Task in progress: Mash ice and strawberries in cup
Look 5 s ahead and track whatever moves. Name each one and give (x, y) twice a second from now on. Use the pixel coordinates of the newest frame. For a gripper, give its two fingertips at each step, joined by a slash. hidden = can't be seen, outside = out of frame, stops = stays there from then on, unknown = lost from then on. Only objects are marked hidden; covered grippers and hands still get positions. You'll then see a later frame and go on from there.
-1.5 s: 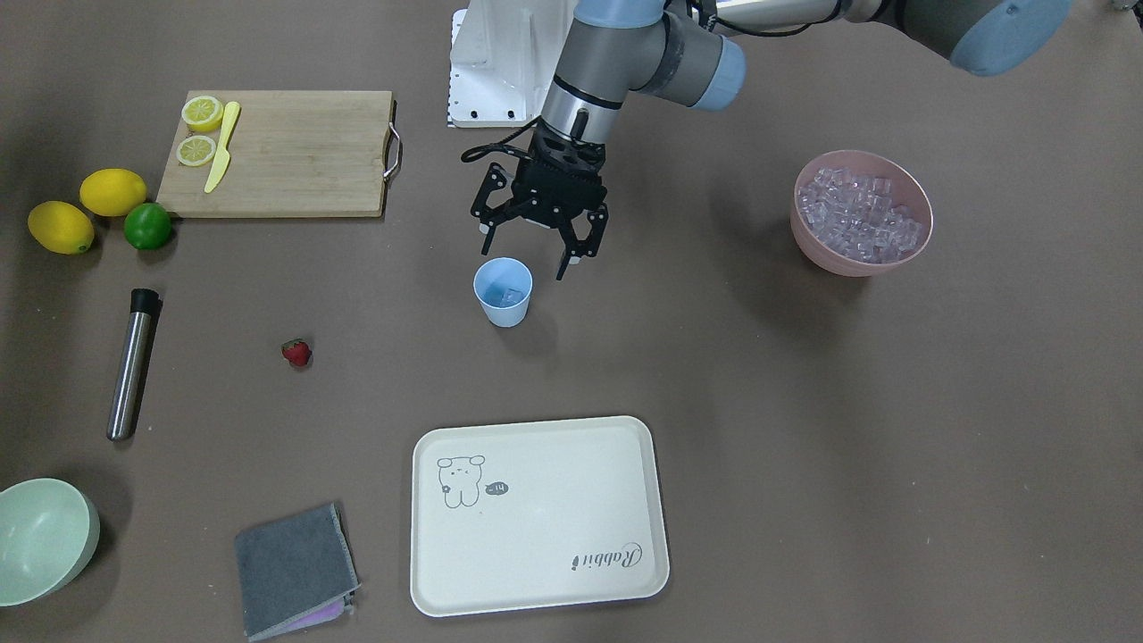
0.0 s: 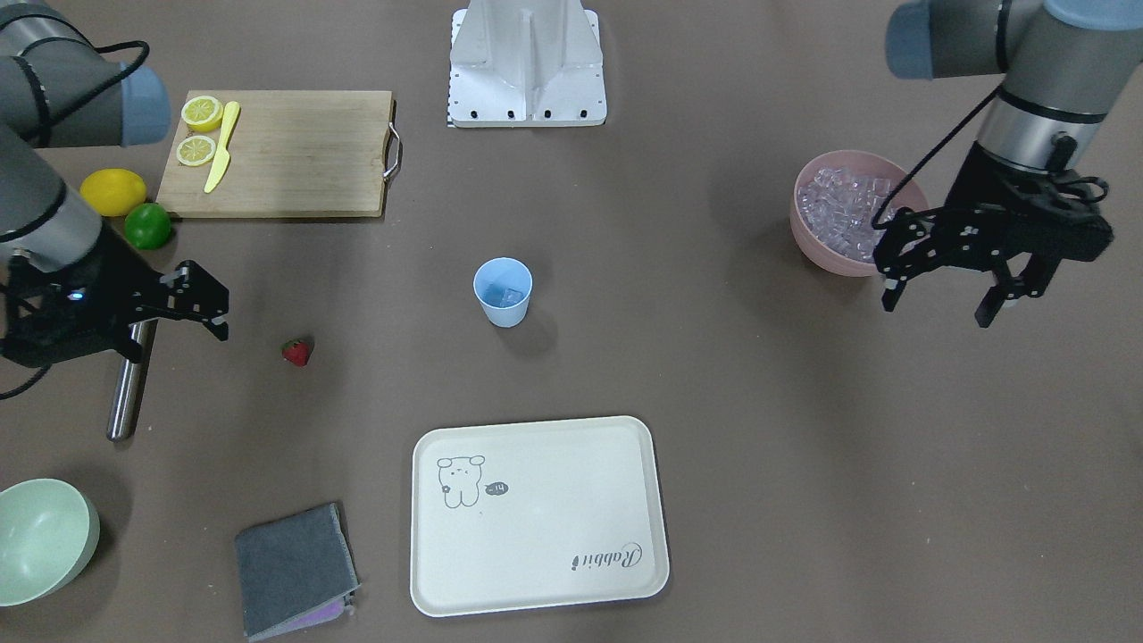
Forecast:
red strawberry: (296, 352) (296, 352) (296, 352) (296, 353) (296, 356) (295, 359) (355, 341) (441, 306) (490, 286) (498, 291) (506, 297)
robot's left gripper: (993, 319)/(907, 304) (1057, 308)/(970, 293) (1063, 301)/(977, 285) (1065, 299)/(979, 282) (1066, 298)/(980, 281) (1073, 297)/(987, 280) (1125, 297)/(1035, 285) outside/(1088, 280) outside/(1098, 285) outside/(1102, 285) outside/(1108, 285)
robot's right gripper: (242, 337)/(164, 358) (306, 346)/(238, 368) (325, 344)/(261, 366) (327, 339)/(267, 360) (316, 347)/(285, 358) (306, 358)/(283, 366) (364, 342)/(339, 353) (478, 294)/(455, 307) (515, 272)/(494, 284) (519, 266)/(496, 279) (517, 260)/(456, 293)

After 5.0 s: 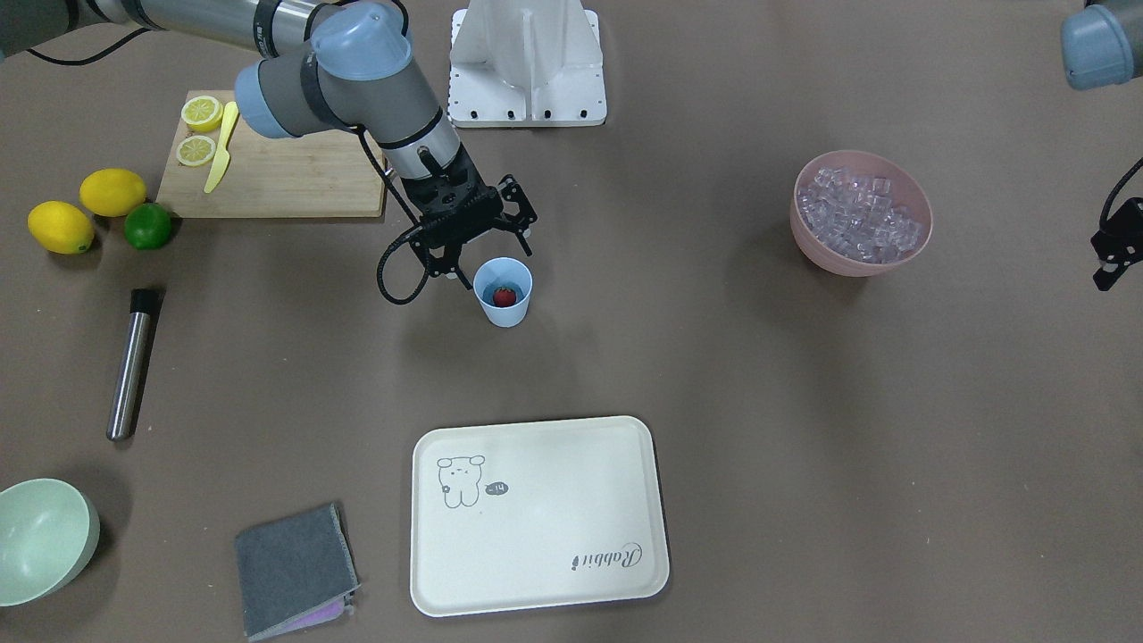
steel muddler with black tip: (132, 364) (132, 364) (132, 364) (132, 364) (132, 364) (132, 364) (129, 371) (122, 386) (114, 400) (176, 390) (267, 366)
robot's left gripper: outside/(1106, 285) outside outside outside outside outside outside stops
robot's right gripper: (521, 258)/(461, 291) (401, 298)/(326, 319) (216, 334)/(136, 340) (131, 350)/(55, 349) (128, 396)/(57, 397) (162, 392)/(93, 396) (164, 392)/(97, 396) (150, 398)/(111, 400) (128, 428)/(106, 429) (150, 470)/(125, 474) (288, 396)/(261, 408)

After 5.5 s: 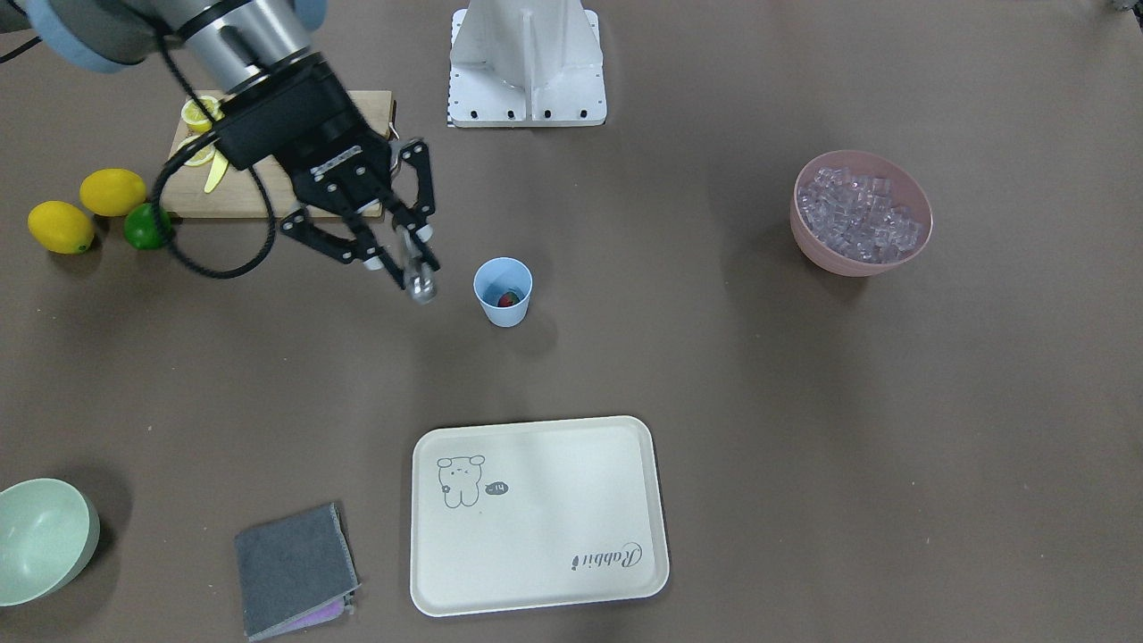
steel muddler with black tip: (418, 266) (454, 258) (487, 251) (483, 258) (485, 265) (496, 272) (501, 274) stops
robot's right gripper: (456, 263)/(431, 279) (521, 228)/(500, 245) (503, 247)/(482, 264) (490, 239)/(470, 256) (496, 263)/(476, 279) (511, 266)/(492, 281) (516, 269)/(497, 284) (518, 272)/(500, 286) (529, 258)/(510, 273) (511, 268)/(490, 283) (521, 261)/(501, 276)

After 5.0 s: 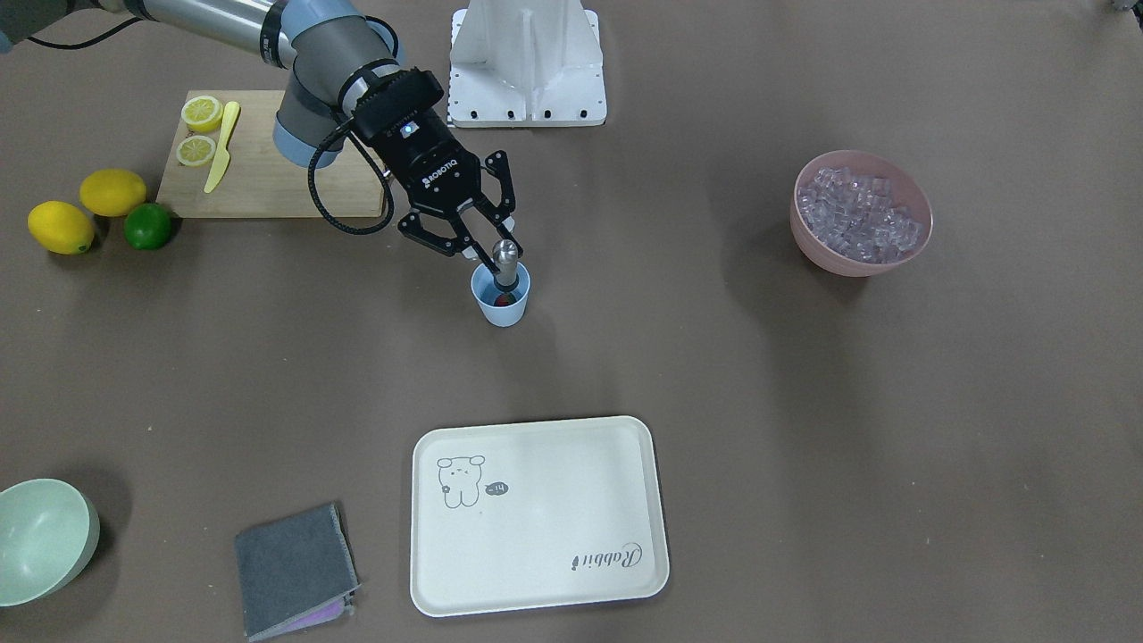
steel muddler with black tip: (505, 268) (504, 280) (500, 285) (491, 277) (460, 277) (299, 328) (139, 379) (94, 386) (108, 369) (123, 363) (137, 362)
robot's right gripper: (521, 261)/(501, 276) (519, 278)/(500, 292) (521, 283)/(503, 296) (521, 268)/(501, 283) (490, 279)/(466, 295) (329, 414)/(301, 425) (120, 447)/(93, 452) (89, 432)/(66, 432) (119, 408)/(97, 409) (141, 395)/(120, 395) (149, 389)/(114, 390)

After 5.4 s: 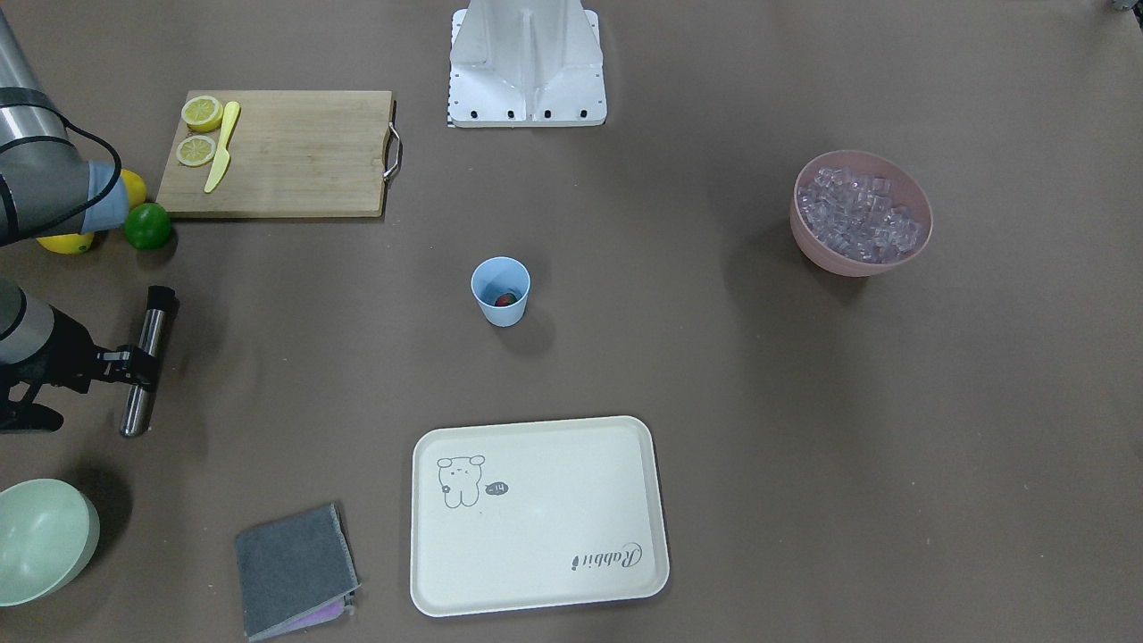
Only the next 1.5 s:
robot's right gripper: (142, 389)/(72, 391) outside outside outside

